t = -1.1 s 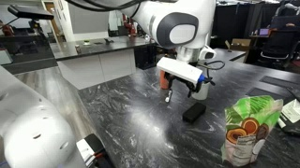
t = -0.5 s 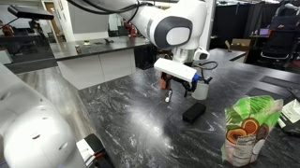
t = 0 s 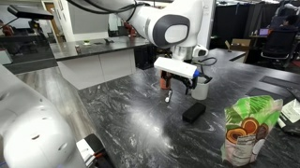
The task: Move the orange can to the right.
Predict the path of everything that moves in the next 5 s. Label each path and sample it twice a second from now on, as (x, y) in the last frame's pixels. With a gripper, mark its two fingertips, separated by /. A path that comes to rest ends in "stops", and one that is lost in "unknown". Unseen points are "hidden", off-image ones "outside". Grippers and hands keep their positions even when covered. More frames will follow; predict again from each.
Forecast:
orange can: (165, 77) (165, 77) (165, 77) (165, 77) (166, 77) (168, 76) (170, 74) (181, 67) (193, 59) (210, 61) (228, 78)
gripper: (186, 93)/(169, 87) (179, 78)/(162, 79) (179, 73)/(163, 74) (173, 75)/(158, 76) (174, 72)/(160, 74) (174, 71)/(162, 74) (176, 72)/(166, 74) (181, 70)/(171, 73) (195, 57)/(183, 61) (219, 50)/(204, 54) (242, 76)/(222, 74)

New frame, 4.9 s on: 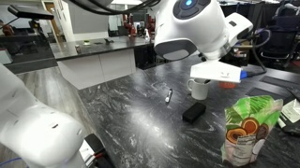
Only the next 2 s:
orange can: (228, 71) (228, 96) (227, 104) (229, 101) (229, 99)
green snack bag: (249, 130) (250, 134) (248, 137) (248, 134) (248, 133)
gripper: (239, 67)/(220, 67) (241, 95)/(223, 90) (238, 103)/(221, 97) (243, 100)/(221, 94) (237, 96)/(216, 90)

